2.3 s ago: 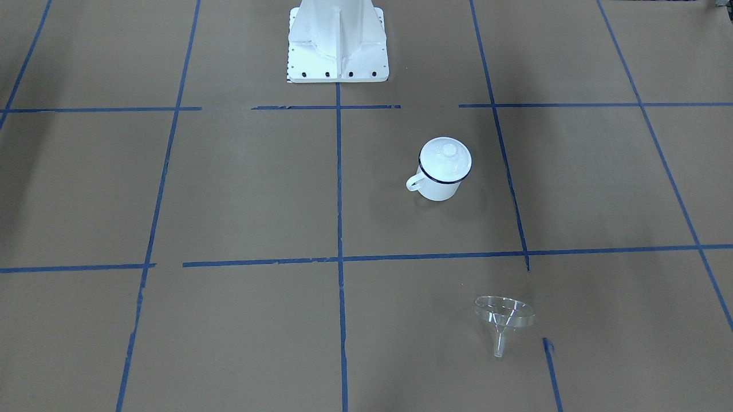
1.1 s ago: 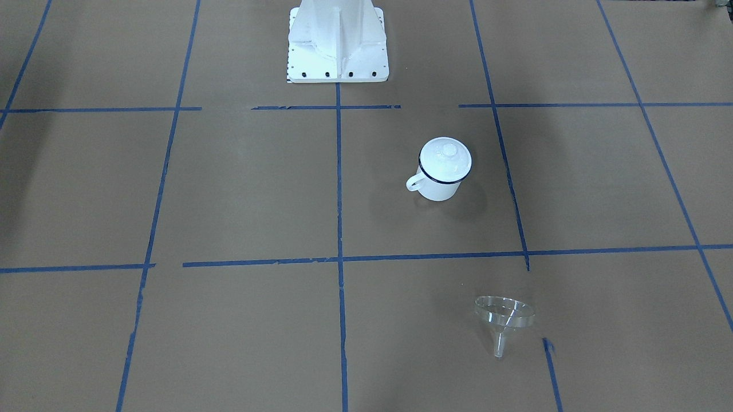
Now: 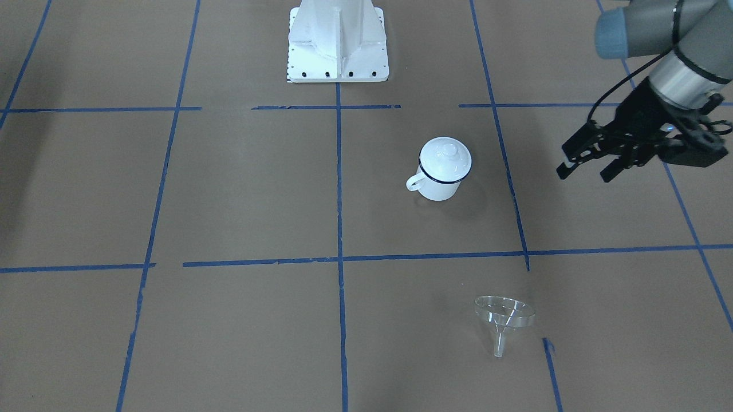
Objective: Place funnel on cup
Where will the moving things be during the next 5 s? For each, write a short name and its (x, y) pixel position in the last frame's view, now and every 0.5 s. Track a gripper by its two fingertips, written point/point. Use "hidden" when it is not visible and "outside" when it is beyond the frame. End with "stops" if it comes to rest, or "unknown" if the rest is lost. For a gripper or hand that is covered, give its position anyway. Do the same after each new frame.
white round lid: (444, 158) (444, 158) (444, 158) (444, 158) (444, 158) (444, 158) (444, 158) (450, 151) (483, 114) (496, 103) (488, 121)
robot's left gripper: (604, 179)/(563, 176) (504, 164)/(462, 171) (472, 154)/(432, 163) (471, 150)/(433, 158) (469, 148)/(431, 156) (461, 151)/(435, 156) (457, 150)/(436, 155) (453, 148)/(439, 151) (481, 112)/(465, 114) (519, 88)/(503, 88) (498, 123)/(486, 124)

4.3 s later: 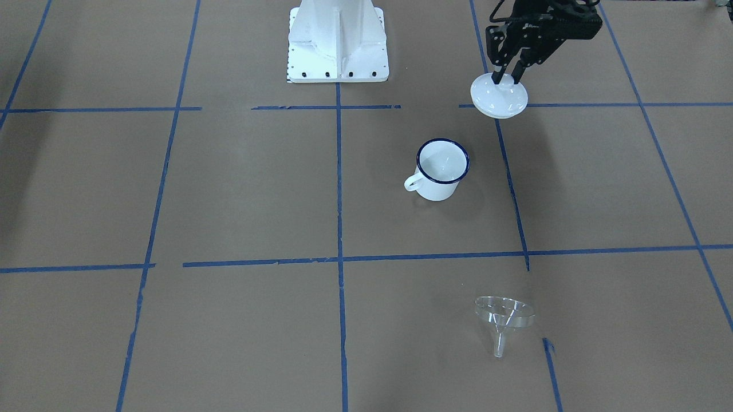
white round lid: (499, 95) (492, 112) (484, 129) (481, 134) stops
robot's left gripper: (510, 85)/(494, 86) (507, 111)/(493, 111) (493, 127)/(481, 128) (491, 128)/(479, 129) (491, 127)/(475, 128) (501, 122)/(468, 124) (502, 132)/(475, 139) (488, 186)/(473, 202) (494, 259)/(491, 281) (506, 302)/(508, 327) (506, 314)/(508, 334)

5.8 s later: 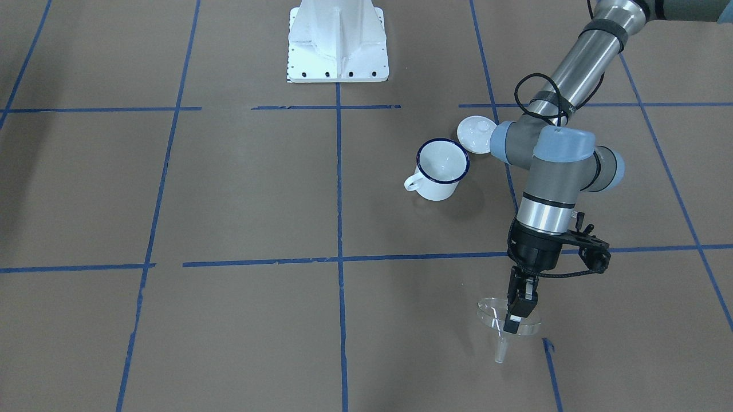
clear funnel: (507, 323) (493, 250) (479, 177) (466, 139) (454, 144) (448, 152) stops
robot's left gripper: (510, 329)/(510, 330) (487, 293)/(487, 293) (461, 190)/(461, 190) (450, 123)/(449, 124) (428, 139)/(427, 140) (431, 162)/(430, 163) (428, 167)/(427, 168) (425, 165)/(423, 165) (429, 163)/(420, 168) (453, 148)/(420, 160) (554, 151)/(508, 153)

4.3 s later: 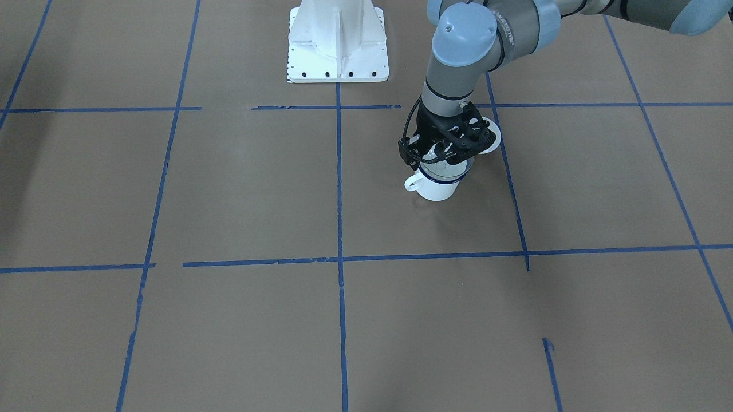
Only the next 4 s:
robot's left gripper: (436, 158)/(417, 168) (496, 146)/(454, 153) (622, 153)/(573, 151) outside/(711, 134) outside stops

